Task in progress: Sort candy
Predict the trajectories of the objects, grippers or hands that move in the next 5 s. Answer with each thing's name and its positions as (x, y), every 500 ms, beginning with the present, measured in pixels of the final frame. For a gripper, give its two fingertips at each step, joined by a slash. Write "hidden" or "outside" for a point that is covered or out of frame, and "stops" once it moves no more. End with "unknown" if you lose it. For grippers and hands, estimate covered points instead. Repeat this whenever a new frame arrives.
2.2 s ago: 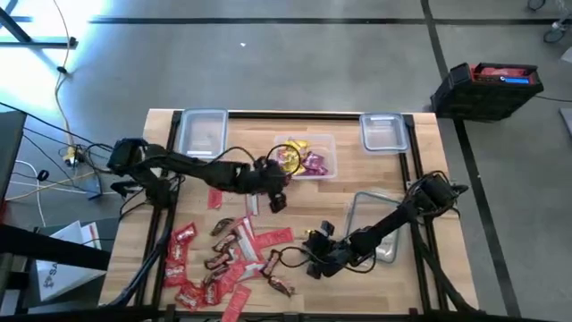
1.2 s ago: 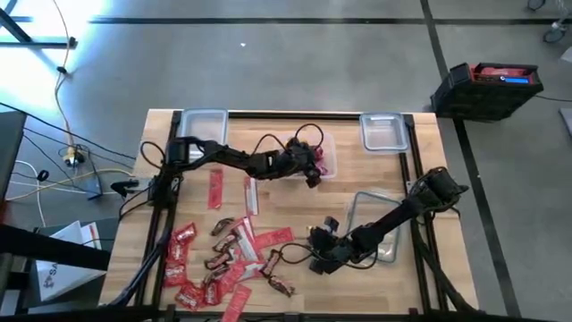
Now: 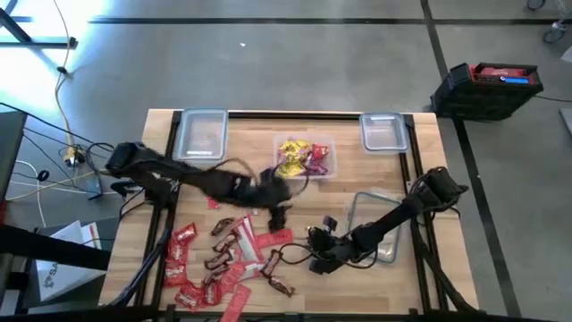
red candy packet: (211, 292) hidden hidden (211, 292) hidden hidden hidden hidden hidden hidden (307, 191)
long red candy strip: (236, 305) (236, 305) (236, 305) hidden (249, 276) stops
long red candy strip: (228, 280) hidden (228, 280) hidden (229, 277) (229, 277) (229, 277) (230, 275) (232, 266) hidden (231, 269)
left gripper: (288, 189)/(285, 202) (235, 275)/(223, 284) (241, 293)/(227, 301) (256, 270)/(244, 280) (240, 276)/(227, 286) (221, 286)/(207, 295) (215, 287)/(202, 294) (213, 285)/(207, 289) (223, 271)/(217, 275) (252, 250)/(248, 254) (298, 200)/(296, 204)
right gripper: (305, 240)/(308, 228) (303, 241)/(307, 231) (305, 241)/(308, 229) (307, 248)/(313, 237) (309, 252)/(316, 242) (310, 252)/(318, 243) (310, 251)/(318, 243) (310, 251)/(318, 243) (309, 252)/(318, 243) (307, 256)/(318, 245) (310, 270)/(315, 260)

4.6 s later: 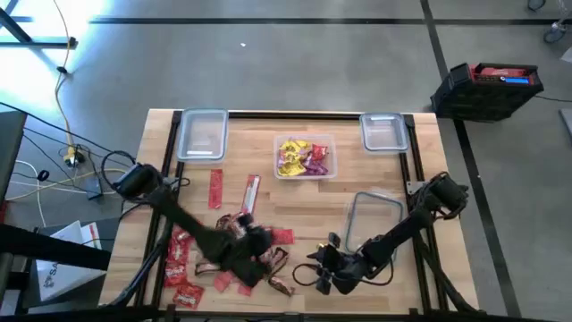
red candy packet: hidden (307, 191) (316, 157) (320, 158) stops
red candy packet: (188, 295) (188, 295) (188, 295) (188, 295) (188, 295) (188, 296) (188, 296) (188, 297) (192, 298) (200, 298) hidden
left gripper: (263, 241)/(259, 246) (307, 190)/(305, 194) (316, 155)/(316, 159) (320, 156)/(319, 163) (308, 174)/(306, 185) (287, 198)/(283, 211) (251, 234)/(243, 245) (215, 269)/(203, 279) (197, 291)/(183, 300) (205, 290)/(191, 300) (209, 291)/(196, 300)
right gripper: (307, 257)/(319, 246) (311, 274)/(315, 264) (306, 265)/(308, 256) (305, 258)/(307, 249) (305, 258)/(307, 249) stops

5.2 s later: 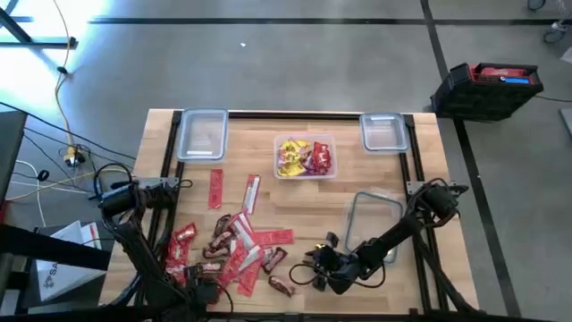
red candy packet: hidden hidden hidden hidden hidden hidden (314, 184) (324, 154) stops
left gripper: (210, 292)/(198, 301) (209, 294)/(203, 298) (209, 292)/(205, 296) (213, 288)/(208, 291) (233, 273)/(229, 277) (277, 234)/(274, 238) (314, 182)/(312, 187) (323, 152)/(322, 159) (315, 152)/(314, 164) (288, 183)/(282, 195) (257, 200)/(249, 212)
right gripper: (302, 261)/(306, 253) (302, 261)/(306, 253) (302, 261)/(306, 253) (302, 261)/(306, 253) (302, 261)/(306, 253) (302, 261)/(306, 253) (302, 258)/(305, 250) (300, 251)/(304, 243) (298, 247)/(302, 238) (296, 245)/(300, 237) (295, 243)/(298, 234)

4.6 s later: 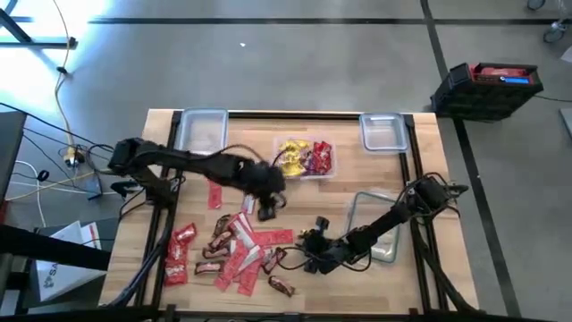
red candy packet: (184, 234) hidden hidden hidden hidden hidden hidden (265, 199) (302, 165) hidden hidden
left gripper: (282, 189)/(276, 201) (251, 203)/(242, 214) (219, 218)/(207, 227) (193, 230)/(180, 238) (190, 232)/(183, 237) (193, 232)/(188, 235) (215, 223)/(211, 227) (263, 197)/(261, 201) (300, 163)/(299, 168) (313, 159)/(312, 164) (313, 161)/(311, 169)
right gripper: (296, 245)/(299, 236) (294, 242)/(298, 234) (293, 239)/(296, 231) (292, 240)/(296, 232) (296, 252)/(300, 246) (298, 257)/(301, 250) (298, 256)/(301, 250) (299, 255)/(301, 247) stops

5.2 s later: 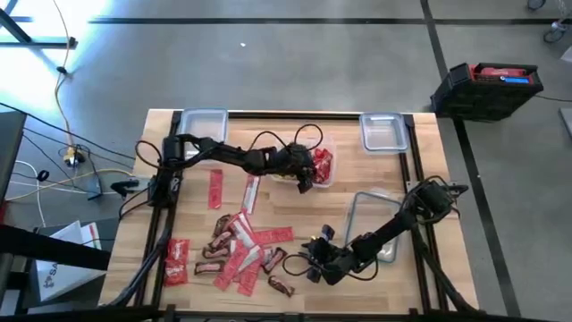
red candy packet: (177, 251) (177, 251) (177, 251) (177, 251) hidden hidden hidden hidden hidden (296, 172) (317, 156)
left gripper: (313, 162)/(310, 173) (282, 189)/(277, 199) (252, 216)/(243, 226) (215, 242)/(203, 251) (187, 254)/(172, 260) (181, 252)/(175, 256) (197, 242)/(191, 246) (212, 232)/(208, 235) (255, 200)/(252, 204) (294, 171)/(293, 175) (317, 155)/(316, 159)
right gripper: (299, 254)/(302, 245) (297, 253)/(300, 244) (295, 252)/(298, 243) (293, 251)/(296, 241) (289, 254)/(290, 245) (290, 259)/(291, 245) (292, 259)/(293, 245) (294, 260)/(295, 244) (298, 266)/(300, 250) (301, 272)/(305, 256) (301, 273)/(306, 259)

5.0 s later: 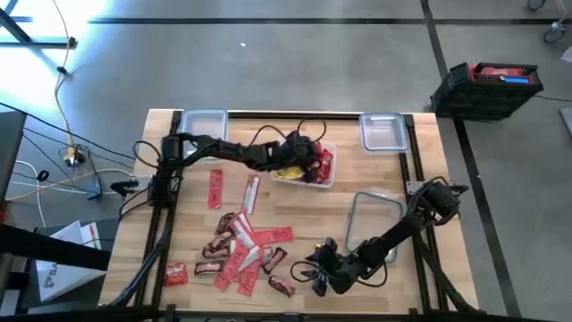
red candy packet: (175, 274) (175, 274) (175, 274) (175, 274) hidden hidden hidden hidden hidden (256, 206) (296, 183)
brown candy bar: (215, 252) (215, 252) (215, 252) (215, 252) (215, 252) (215, 252) (215, 252) (215, 252) (227, 250) (236, 246) (236, 245)
left gripper: (317, 155)/(316, 159) (319, 155)/(317, 164) (311, 163)/(309, 175) (273, 226)/(266, 237) (220, 275)/(206, 283) (189, 274)/(173, 280) (182, 272)/(173, 277) (184, 268)/(179, 271) (202, 253)/(197, 257) (244, 215)/(241, 219) (295, 181)/(294, 186)
right gripper: (301, 273)/(306, 259) (301, 273)/(306, 259) (300, 273)/(305, 258) (299, 268)/(303, 253) (296, 259)/(299, 244) (295, 259)/(299, 244) (295, 259)/(299, 244) (294, 259)/(298, 244) (294, 258)/(299, 243) (307, 256)/(309, 239) (315, 269)/(319, 254)

